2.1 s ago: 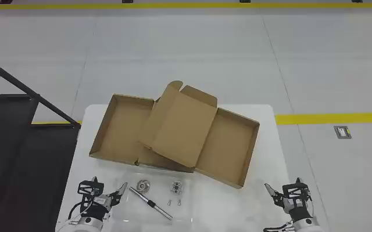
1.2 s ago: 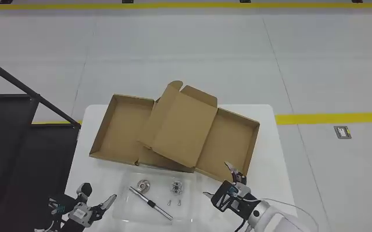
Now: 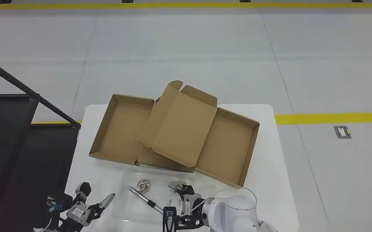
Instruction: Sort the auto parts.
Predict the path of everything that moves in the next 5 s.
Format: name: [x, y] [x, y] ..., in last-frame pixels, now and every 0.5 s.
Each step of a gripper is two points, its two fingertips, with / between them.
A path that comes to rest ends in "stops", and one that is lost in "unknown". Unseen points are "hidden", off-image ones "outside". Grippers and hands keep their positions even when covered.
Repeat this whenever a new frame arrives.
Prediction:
silver notched cylindrical coupling: [177, 187] hidden [177, 187] [172, 189] [168, 191] [162, 190] [155, 187] [166, 158] hidden hidden [225, 135]
robot's right gripper: [171, 224]/[173, 180] [170, 218]/[167, 179] [173, 214]/[168, 177] [174, 209]/[171, 175] [171, 199]/[170, 184] [155, 205]/[154, 186] [153, 208]/[153, 189] [188, 137]/[202, 124] [211, 118]/[223, 110] [214, 128]/[224, 120] [217, 135]/[226, 127]

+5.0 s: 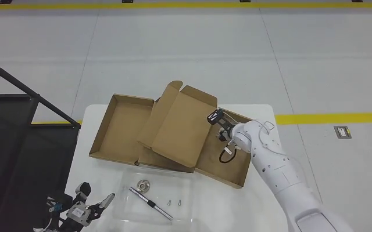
small silver bolt: [169, 202] [169, 202] [169, 202] hidden [169, 202] [169, 202] hidden hidden hidden [162, 175] [185, 162]
robot's right gripper: [217, 135]/[226, 127] [207, 137]/[228, 118] [185, 174]/[200, 139] [174, 199]/[181, 158] [167, 203]/[164, 182] [170, 212]/[164, 196] [170, 212]/[165, 197] [169, 208]/[166, 200] [155, 191]/[155, 191] [170, 169]/[170, 169] [176, 160]/[176, 159]

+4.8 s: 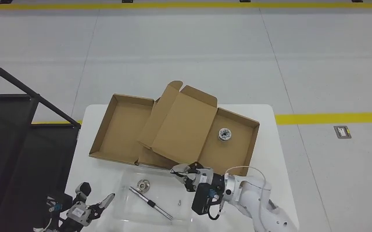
small silver bolt: [172, 172] [201, 152] [209, 146] [207, 150] [206, 155] stops
robot's right gripper: [171, 170]/[171, 169] [198, 151]/[199, 150] [208, 145]/[208, 145] [215, 158]/[215, 157] [212, 161]/[220, 150] [184, 181]/[191, 158] [183, 192]/[193, 155] [182, 211]/[178, 174] [181, 211]/[174, 186] [180, 209]/[175, 191] [179, 205]/[176, 194]

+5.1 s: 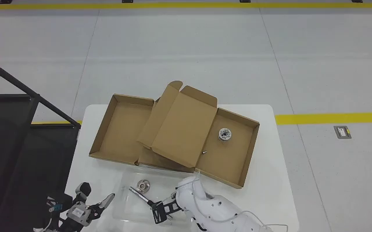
small silver bolt: hidden hidden [184, 168] [198, 160] [212, 152] [213, 146] hidden hidden [227, 159] stops
robot's left gripper: [85, 183]/[115, 196] [85, 183]/[115, 196] [85, 183]/[115, 196] [85, 183]/[115, 196] [85, 183]/[115, 196] [85, 183]/[115, 196] [85, 183]/[115, 196] [85, 183]/[115, 196] [97, 177]/[130, 201] [142, 179]/[151, 219] [142, 180]/[147, 220]
robot's right gripper: [179, 203]/[176, 195] [161, 185]/[161, 184] [185, 169]/[185, 168] [192, 161]/[193, 160] [231, 150]/[231, 149] [213, 140]/[213, 140] [226, 153]/[226, 153] [228, 157]/[238, 149] [216, 161]/[240, 136] [216, 206]/[233, 158] [216, 206]/[233, 158]

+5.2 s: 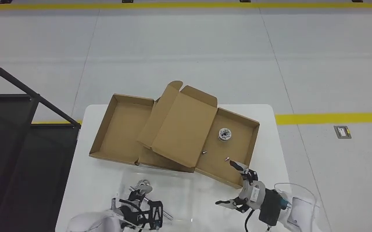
metal shaft with black band: [151, 204] [151, 204] [151, 204] [151, 204] [154, 201] [156, 197] [153, 192] [148, 182] [143, 172] [132, 158] [121, 143]
robot's left gripper: [148, 183]/[147, 222] [157, 185]/[151, 212] [154, 190]/[147, 213] [155, 193]/[148, 212] [154, 200]/[152, 206] [161, 196]/[160, 197] [158, 190]/[158, 192] [150, 185]/[150, 186] [145, 172]/[145, 174] [142, 172]/[142, 173] [121, 146]/[121, 147]

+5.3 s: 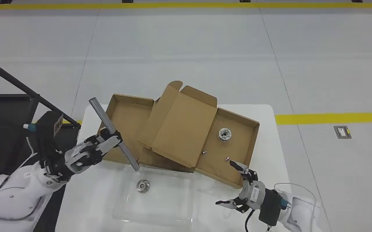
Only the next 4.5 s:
metal shaft with black band: [115, 135] [107, 119] [105, 114] [112, 117] [119, 121] [124, 125] stops
robot's left gripper: [119, 134]/[119, 135] [108, 112]/[109, 113] [99, 110]/[100, 110] [113, 113]/[114, 113] [119, 119]/[120, 119] [115, 110]/[129, 112] [128, 116]/[148, 135] [138, 162]/[149, 201] [142, 175]/[151, 214] [136, 178]/[148, 205]

